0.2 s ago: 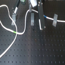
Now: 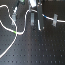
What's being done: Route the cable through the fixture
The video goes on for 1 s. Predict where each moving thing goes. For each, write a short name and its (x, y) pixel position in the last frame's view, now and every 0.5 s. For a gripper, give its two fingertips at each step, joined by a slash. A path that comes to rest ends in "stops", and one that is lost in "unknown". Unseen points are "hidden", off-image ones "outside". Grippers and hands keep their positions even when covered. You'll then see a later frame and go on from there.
robot gripper: (30, 12)/(31, 11) (31, 13)/(31, 12) (31, 14)/(30, 12)

